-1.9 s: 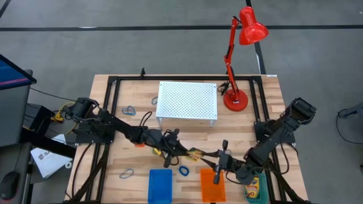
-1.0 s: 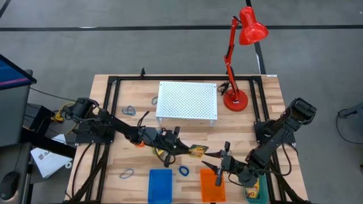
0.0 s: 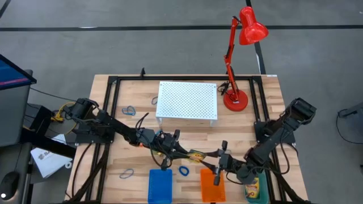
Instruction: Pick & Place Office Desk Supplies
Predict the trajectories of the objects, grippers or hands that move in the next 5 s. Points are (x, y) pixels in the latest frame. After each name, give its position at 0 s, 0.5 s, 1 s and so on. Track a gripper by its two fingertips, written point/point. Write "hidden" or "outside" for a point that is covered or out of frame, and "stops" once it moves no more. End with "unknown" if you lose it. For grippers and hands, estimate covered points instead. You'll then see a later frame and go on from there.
yellow crayon box: (196, 156) (196, 156) (198, 156) (204, 155) (218, 150) hidden hidden hidden hidden (256, 193) (255, 191)
robot's left gripper: (190, 156)/(190, 157) (190, 156)/(190, 157) (191, 155)/(190, 158) (187, 149)/(186, 154) (166, 137)/(165, 143) (161, 136)/(160, 141) stops
robot's right gripper: (200, 161)/(201, 154) (198, 160)/(198, 157) (199, 161)/(199, 159) (207, 160)/(207, 159) (218, 152)/(218, 151) (237, 161)/(238, 160) (256, 183)/(257, 183) (263, 188)/(264, 188) (258, 191)/(259, 190) (256, 191)/(259, 188) (254, 190)/(258, 186)

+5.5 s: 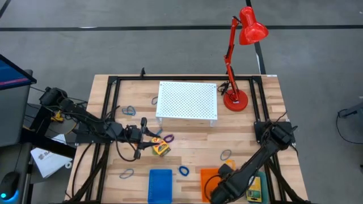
yellow crayon box: (160, 146) (160, 146) (160, 146) (160, 146) (160, 146) (160, 146) (160, 143) (161, 146) (162, 149) (166, 156) (168, 157)
robot's left gripper: (161, 138)/(160, 144) (158, 138)/(158, 143) (152, 134)/(152, 140) (147, 147)/(146, 153) (150, 140)/(150, 146) (154, 137)/(153, 143) (155, 138)/(155, 139) (160, 139)/(160, 140) (163, 148)/(163, 149) (169, 156)/(168, 157) (171, 156)/(171, 157)
robot's right gripper: (239, 183)/(242, 180) (225, 181)/(227, 177) (225, 181)/(227, 177) (226, 182)/(228, 178) (226, 182)/(228, 178) (227, 183)/(229, 179) (227, 183)/(229, 179) (222, 178)/(224, 174) (207, 169)/(210, 164) (193, 164)/(198, 154) (180, 170)/(183, 159)

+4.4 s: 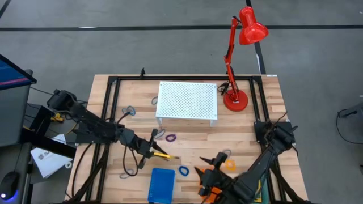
yellow crayon box: (165, 156) (168, 156) (168, 158) (167, 160) (173, 162) (189, 163) (205, 165) (218, 173) hidden hidden hidden
robot's right gripper: (195, 167)/(200, 158) (182, 168)/(187, 157) (173, 168)/(176, 157) (168, 166)/(170, 158) (169, 160)/(170, 159) (184, 156)/(184, 155) (209, 168)/(209, 167) (230, 183)/(231, 182) (257, 191)/(259, 190) (260, 186)/(261, 185) (259, 188)/(263, 185)

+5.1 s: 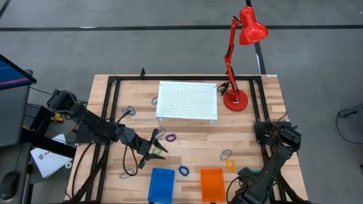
red-orange hair tie: hidden hidden hidden (140, 143) hidden hidden hidden hidden hidden hidden (147, 150)
robot's left gripper: (169, 153)/(166, 159) (168, 153)/(166, 159) (161, 152)/(158, 158) (144, 139)/(143, 146) (136, 137)/(136, 143) (139, 139)/(138, 145) (143, 127)/(145, 132) (137, 138)/(137, 144) (141, 142)/(141, 147) (143, 143)/(143, 144) (148, 146)/(148, 147)
robot's right gripper: (258, 188)/(263, 185) (248, 186)/(254, 182) (225, 187)/(230, 182) (222, 184)/(226, 179) (225, 186)/(228, 181) stops

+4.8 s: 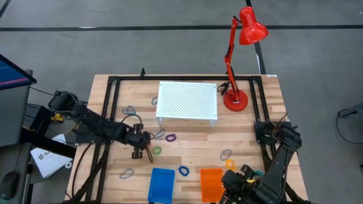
red-orange hair tie: (146, 147) (150, 155) (155, 163) (160, 169) (166, 174) (172, 177) (172, 177) (174, 178) (182, 178) (189, 179) hidden
robot's left gripper: (146, 143)/(146, 144) (150, 152)/(150, 152) (157, 164)/(156, 165) (163, 171)/(162, 171) (173, 175)/(172, 176) (174, 178)/(174, 178) (174, 178)/(174, 178) (174, 178)/(174, 178) (174, 177)/(173, 178) (174, 169)/(170, 175) (160, 149)/(158, 155)
robot's right gripper: (225, 187)/(228, 182) (225, 187)/(228, 182) (222, 185)/(225, 180) (202, 181)/(203, 174) (183, 177)/(185, 167) (175, 183)/(176, 172) (171, 182)/(170, 172) (171, 180)/(171, 178) (170, 179)/(170, 179) (179, 182)/(179, 181) (203, 180)/(203, 179)

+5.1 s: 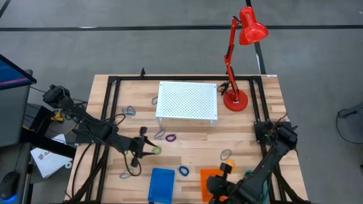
robot's right gripper: (207, 180)/(207, 180) (215, 177)/(216, 176) (214, 179)/(214, 177) (213, 178)/(216, 172) (230, 169)/(235, 165) (231, 164)/(237, 159) (234, 161)/(240, 157) (230, 163)/(236, 159) (232, 162)/(233, 162) (230, 167)/(230, 167) (214, 179)/(214, 178)

